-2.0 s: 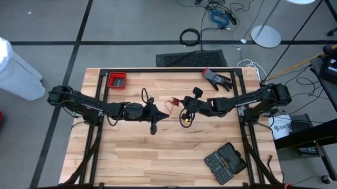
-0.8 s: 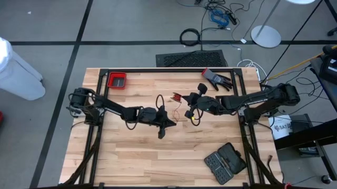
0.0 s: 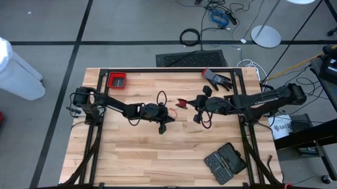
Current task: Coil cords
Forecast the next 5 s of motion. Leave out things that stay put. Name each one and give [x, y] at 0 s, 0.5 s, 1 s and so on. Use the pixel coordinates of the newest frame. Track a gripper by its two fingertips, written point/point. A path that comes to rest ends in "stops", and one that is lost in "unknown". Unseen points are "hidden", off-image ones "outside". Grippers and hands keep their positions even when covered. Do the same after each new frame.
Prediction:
red wire spool: [182, 103] [185, 105] [184, 106] [183, 106] [182, 100] [181, 96] [179, 93] [178, 93] [179, 97] [183, 101] [184, 103]
thin red wire: [173, 112] [174, 108] [173, 106] [172, 105] [174, 108] [178, 112] [180, 114] [179, 114] [177, 111] [174, 106] [169, 101]
robot's left gripper: [174, 120]/[174, 120] [171, 115]/[171, 115] [168, 111]/[168, 111] [169, 112]/[169, 112] [170, 117]/[170, 117] [175, 124]/[175, 124] [178, 128]/[178, 128] [178, 127]/[178, 127] [177, 121]/[177, 121] [175, 113]/[175, 114] [163, 104]/[163, 104]
robot's right gripper: [188, 103]/[188, 103] [191, 104]/[191, 104] [191, 105]/[191, 105] [188, 106]/[188, 106] [189, 99]/[189, 99] [187, 95]/[187, 95] [184, 92]/[184, 92] [184, 92]/[184, 92] [186, 96]/[186, 96] [189, 101]/[189, 101] [190, 102]/[190, 102]

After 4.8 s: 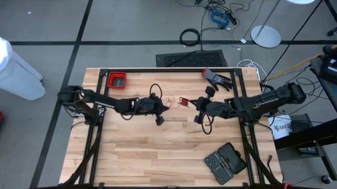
red wire spool: [184, 102] [184, 105] [184, 105] [182, 103] [181, 94] [179, 93] [181, 93] [183, 93] [185, 95] [187, 100] [188, 105]
thin red wire: [172, 103] [166, 99] [165, 100] [166, 102] [170, 106] [176, 112] [178, 113] [179, 114] [179, 112] [176, 108] [172, 103]
robot's left gripper: [168, 108]/[168, 108] [161, 102]/[161, 102] [161, 102]/[161, 102] [162, 107]/[163, 107] [167, 115]/[167, 116] [174, 125]/[174, 125] [176, 128]/[176, 128] [176, 127]/[176, 127] [174, 123]/[174, 123] [173, 117]/[173, 117] [170, 108]/[171, 109]
robot's right gripper: [190, 102]/[190, 102] [190, 104]/[190, 104] [190, 105]/[190, 105] [188, 102]/[188, 102] [187, 93]/[187, 93] [185, 92]/[185, 92] [184, 91]/[184, 91] [187, 91]/[187, 91] [193, 95]/[193, 95] [193, 100]/[193, 100] [195, 104]/[195, 104]

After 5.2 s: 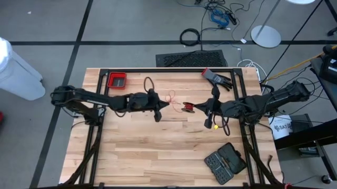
red wire spool: [189, 108] [185, 112] [181, 110] [177, 107] [176, 102] [176, 96] [177, 95] [179, 95] [181, 97] [181, 101] [182, 108]
thin red wire: [172, 101] [167, 99] [166, 100] [166, 102] [168, 106] [172, 110] [175, 113] [175, 112] [173, 108] [170, 105] [167, 100]
robot's left gripper: [168, 103]/[168, 104] [164, 99]/[164, 99] [163, 98]/[163, 98] [163, 103]/[163, 103] [163, 111]/[163, 111] [169, 119]/[169, 119] [173, 122]/[173, 122] [172, 121]/[172, 121] [170, 116]/[170, 116] [166, 109]/[166, 110] [162, 102]/[162, 103]
robot's right gripper: [194, 106]/[194, 106] [191, 111]/[191, 111] [187, 112]/[187, 112] [182, 107]/[182, 107] [181, 98]/[181, 98] [182, 95]/[182, 95] [182, 94]/[182, 94] [185, 94]/[185, 94] [187, 96]/[187, 96] [188, 100]/[188, 100] [187, 107]/[187, 107]

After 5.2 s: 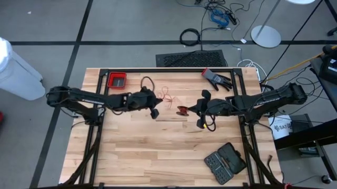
red wire spool: [183, 111] [184, 107] [185, 99] [185, 93] [187, 88] [190, 87] [191, 93] [192, 96] stops
thin red wire: [166, 98] [167, 99] [169, 108] [173, 115] [179, 121] [181, 121] [178, 115] [173, 118] [179, 125] stops
robot's left gripper: [162, 100]/[162, 100] [162, 100]/[162, 100] [163, 114]/[163, 114] [168, 126]/[168, 126] [173, 141]/[173, 141] [174, 141]/[174, 141] [171, 124]/[171, 124] [165, 124]/[165, 126] [169, 115]/[170, 120] [179, 117]/[179, 123] [181, 115]/[182, 124]
robot's right gripper: [188, 109]/[188, 109] [189, 107]/[189, 107] [191, 97]/[191, 97] [190, 92]/[190, 92] [194, 87]/[194, 87] [198, 87]/[198, 87] [198, 94]/[198, 94] [198, 96]/[198, 96] stops

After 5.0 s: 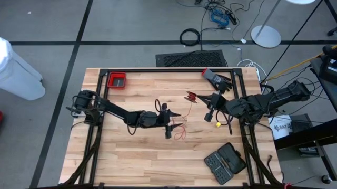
thin red wire: [181, 125] [181, 125] [182, 125] [182, 125] [181, 125] [176, 117] [170, 106] [167, 106] [169, 112] [176, 121] [182, 130]
robot's left gripper: [181, 115]/[182, 124] [183, 114]/[186, 123] [184, 116]/[186, 121] [184, 117]/[185, 120] [184, 117]/[184, 117] [174, 108]/[174, 108] [164, 101]/[164, 101] [162, 102]/[162, 102] [163, 110]/[163, 110] [170, 126]/[170, 126] [184, 138]/[184, 138]

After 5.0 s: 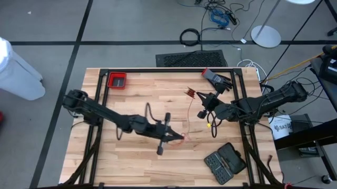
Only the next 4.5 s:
red wire spool: [191, 93] [189, 94] [187, 96] [188, 98] [192, 102] [192, 103] [194, 105] [195, 106] [193, 104] [191, 102]
thin red wire: [182, 130] [185, 130] [188, 131] [188, 131] [184, 131] [183, 128] [174, 112] [169, 112] [166, 113] [164, 113]
robot's left gripper: [184, 138]/[184, 138] [191, 137]/[191, 137] [188, 130]/[188, 130] [184, 124]/[184, 124] [181, 119]/[181, 119] [179, 115]/[179, 115] [172, 108]/[172, 108] [168, 107]/[168, 107] [165, 110]/[165, 110] [160, 111]/[160, 111]
robot's right gripper: [197, 93]/[197, 93] [194, 95]/[194, 95] [193, 95]/[193, 95] [195, 98]/[195, 98] [199, 102]/[199, 102] [199, 103]/[199, 103] [201, 104]/[201, 104] [201, 105]/[201, 105] [200, 102]/[200, 102] [197, 102]/[197, 102]

